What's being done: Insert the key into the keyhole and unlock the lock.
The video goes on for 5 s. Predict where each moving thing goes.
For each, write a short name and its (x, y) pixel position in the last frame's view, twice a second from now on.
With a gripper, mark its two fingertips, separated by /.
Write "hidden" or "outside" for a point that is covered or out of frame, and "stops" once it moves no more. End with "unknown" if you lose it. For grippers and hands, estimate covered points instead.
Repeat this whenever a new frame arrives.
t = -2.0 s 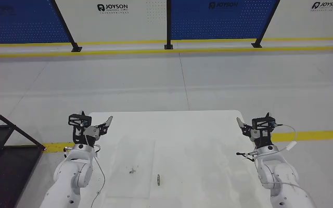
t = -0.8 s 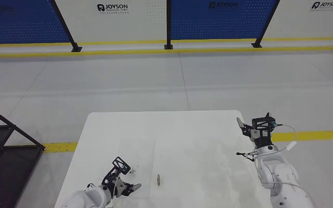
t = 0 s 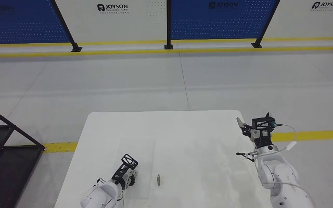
small silver key: hidden hidden hidden hidden (133, 168) (129, 175) (129, 175) (129, 175) (129, 175) (131, 174) (133, 171)
brass padlock: (159, 180) (159, 180) (159, 180) (159, 180) (159, 180) (159, 180) (159, 180) (159, 180) (159, 180) (165, 167) (178, 155)
robot's left gripper: (127, 166)/(138, 174) (130, 165)/(138, 171) (134, 168)/(134, 168) (133, 166)/(133, 166) (134, 166)/(134, 166) (128, 173)/(128, 174) (128, 173)/(128, 174) (128, 173)/(128, 174) (128, 173)/(128, 174) (131, 172)/(131, 173) (133, 168)/(133, 168)
robot's right gripper: (235, 119)/(269, 115) (235, 119)/(269, 115) (235, 119)/(269, 115) (235, 119)/(269, 115) (235, 119)/(269, 115) (221, 130)/(253, 121) (165, 196)/(182, 167) (150, 195)/(170, 171) (153, 183)/(162, 174) (159, 168)/(159, 167) (177, 151)/(177, 151)

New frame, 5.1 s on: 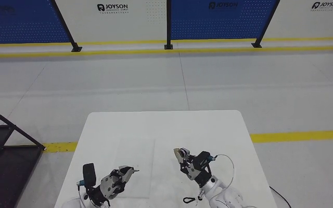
small silver key: (134, 170) (133, 164) (136, 162) (142, 162) (149, 161) (151, 161) (152, 161) (152, 161) (153, 161) (154, 160) (156, 160)
brass padlock: (181, 153) (179, 152) (171, 158) (170, 158) (168, 157) (166, 157) (164, 159) (163, 160) (163, 160) (164, 159) (165, 159)
robot's left gripper: (133, 168)/(133, 168) (132, 162)/(132, 162) (133, 159)/(133, 159) (136, 159)/(136, 159) (144, 157)/(144, 157) (146, 157)/(146, 157) (146, 157)/(146, 158) (146, 156)/(146, 157) (149, 155)/(148, 157) (148, 154)/(147, 165) (151, 158)/(150, 163)
robot's right gripper: (176, 151)/(177, 151) (175, 150)/(175, 150) (167, 155)/(167, 155) (167, 155)/(167, 155) (165, 153)/(165, 153) (162, 155)/(162, 154) (161, 156)/(161, 156) (159, 157)/(159, 157) (159, 157)/(159, 156) (162, 156)/(162, 155) (162, 155)/(162, 155)

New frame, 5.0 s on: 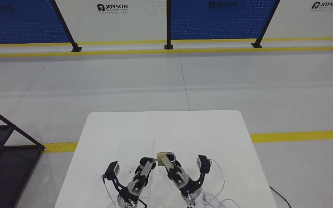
small silver key: (156, 160) (156, 161) (156, 163) (156, 165) (156, 166) (158, 168) (160, 172) (159, 174) stops
brass padlock: (165, 159) (164, 159) (164, 160) (164, 161) (165, 162) (167, 165) (168, 168) (167, 170) stops
robot's left gripper: (151, 158)/(150, 163) (151, 161)/(151, 161) (153, 163)/(153, 163) (154, 166)/(154, 166) (152, 165)/(154, 167) (144, 156)/(153, 185) (149, 167)/(150, 184) (154, 170)/(153, 183) (154, 173)/(154, 181) (154, 175)/(154, 175) (156, 173)/(156, 173)
robot's right gripper: (162, 155)/(162, 155) (160, 156)/(161, 156) (160, 158)/(160, 157) (160, 159)/(160, 159) (160, 160)/(160, 160) (161, 162)/(161, 161) (165, 167)/(165, 167) (162, 168)/(162, 167) (160, 168)/(160, 168) stops

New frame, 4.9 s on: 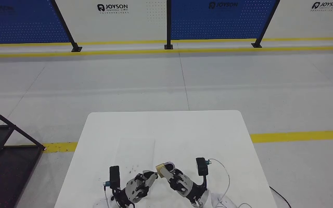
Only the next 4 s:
small silver key: (157, 173) (158, 171) (158, 169) (150, 174) (139, 180) stops
brass padlock: (165, 170) (166, 169) (167, 168) (158, 171) (146, 176) (142, 176) (143, 177) (146, 180) (146, 180)
robot's left gripper: (156, 173)/(156, 173) (156, 172)/(156, 173) (153, 169)/(154, 170) (133, 159)/(146, 190) (106, 155)/(108, 179) (97, 156)/(97, 177) (97, 156)/(97, 177) (97, 156)/(97, 177) (98, 154)/(101, 175)
robot's right gripper: (159, 168)/(160, 168) (160, 168)/(160, 168) (161, 167)/(161, 166) (165, 160)/(165, 160) (143, 173)/(143, 172) (132, 178)/(137, 176) (127, 186)/(148, 171) (142, 184)/(168, 162) (147, 181)/(173, 159)

